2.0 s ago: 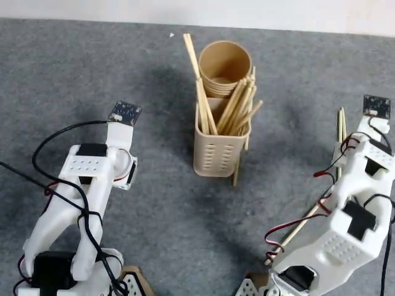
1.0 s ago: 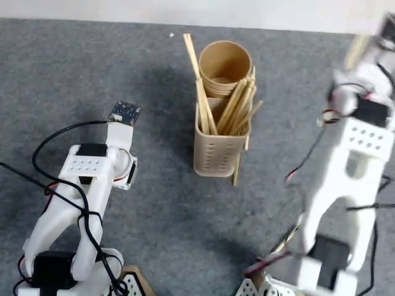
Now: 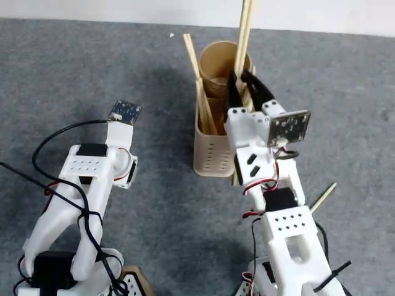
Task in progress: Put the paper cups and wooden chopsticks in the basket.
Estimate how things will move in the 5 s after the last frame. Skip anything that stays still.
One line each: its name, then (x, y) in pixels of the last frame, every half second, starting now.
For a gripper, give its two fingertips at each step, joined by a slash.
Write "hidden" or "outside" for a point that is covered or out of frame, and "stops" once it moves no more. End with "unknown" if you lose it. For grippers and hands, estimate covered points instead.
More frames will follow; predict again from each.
wooden chopstick: (239, 49) (231, 118) stops
wooden chopstick: (244, 49) (235, 118) stops
wooden chopstick: (301, 223) (301, 223) (301, 223) (301, 223) (303, 217) (349, 100) (286, 30) (238, 64) (227, 94) (227, 94) (224, 97)
left gripper: (118, 165)/(125, 166) (118, 165)/(125, 166) (118, 165)/(125, 166) (118, 165)/(125, 166) (118, 166)/(125, 167) (118, 166)/(125, 168) (118, 166)/(125, 167) (118, 163)/(125, 164) (122, 145)/(132, 147) (151, 104)/(174, 109) (180, 103)/(204, 110)
right gripper: (232, 71)/(244, 72) (262, 65)/(288, 61) (314, 184)/(335, 190) (297, 211)/(315, 218) (301, 213)/(307, 216) (346, 96)/(352, 99) (284, 27)/(290, 28) (238, 53)/(249, 52) (250, 65)/(275, 64) (290, 153)/(304, 154) (274, 177)/(280, 177)

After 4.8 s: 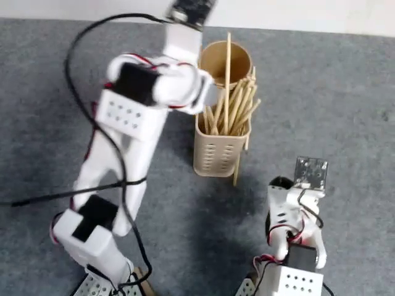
beige plastic basket: (222, 125) (218, 125) (183, 110) (181, 109) stops
stack of brown paper cups: (225, 70) (222, 68) (191, 54) (188, 54) stops
wooden chopstick: (231, 118) (226, 118) (192, 105) stops
wooden chopstick: (235, 118) (231, 118) (196, 105) stops
wooden chopstick: (226, 94) (221, 102) (186, 110) (186, 108) stops
left gripper: (175, 97)/(202, 104) (187, 113)/(206, 118) (162, 99)/(170, 101) (107, 98)/(115, 99) (52, 98)/(60, 97) (73, 147)/(80, 147) (84, 165)/(92, 164) stops
right gripper: (277, 178)/(283, 178) (270, 176)/(275, 175) (270, 176)/(275, 175) (270, 178)/(275, 177) (270, 180)/(275, 179) (263, 144)/(277, 141) (242, 129)/(259, 126) (238, 128)/(255, 125) (239, 129)/(256, 125) (238, 127)/(256, 122) (240, 124)/(255, 120)

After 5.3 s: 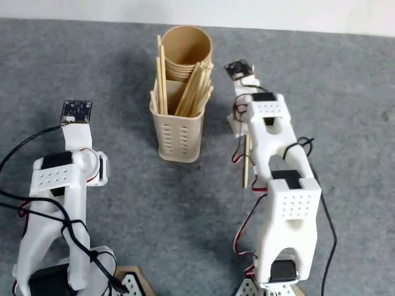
wooden chopstick: (252, 107) (256, 94) (259, 40) (218, 13) (205, 18) (198, 30) (191, 43) (177, 34) (169, 73) (165, 97) (164, 99)
wooden chopstick: (248, 141) (258, 126) (257, 86) (221, 49) (209, 48) (202, 57) (195, 65) (182, 56) (173, 85) (167, 105) (166, 112)
left gripper: (86, 167)/(93, 166) (86, 167)/(93, 166) (86, 167)/(93, 166) (87, 169)/(94, 168) (87, 169)/(95, 168) (88, 169)/(95, 168) (88, 168)/(96, 168) (89, 169)/(96, 168) (91, 170)/(98, 170) (96, 170)/(103, 171) (103, 171)/(110, 171)
right gripper: (246, 126)/(254, 124) (253, 107)/(260, 106) (255, 63)/(265, 63) (213, 26)/(227, 24) (199, 31)/(214, 29) (192, 47)/(207, 45) (186, 62)/(201, 61) (173, 44)/(186, 40) (178, 65)/(196, 58) (199, 93)/(215, 86) (224, 123)/(235, 119)

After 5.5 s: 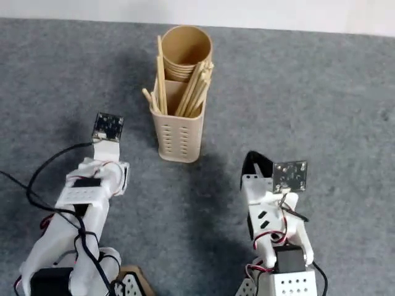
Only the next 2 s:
left gripper: (110, 171)/(117, 172) (115, 166)/(122, 167) (99, 167)/(106, 168) (99, 180)/(106, 181) (104, 195)/(111, 197)
right gripper: (249, 152)/(255, 152) (252, 176)/(257, 175) (252, 181)/(257, 181) stops

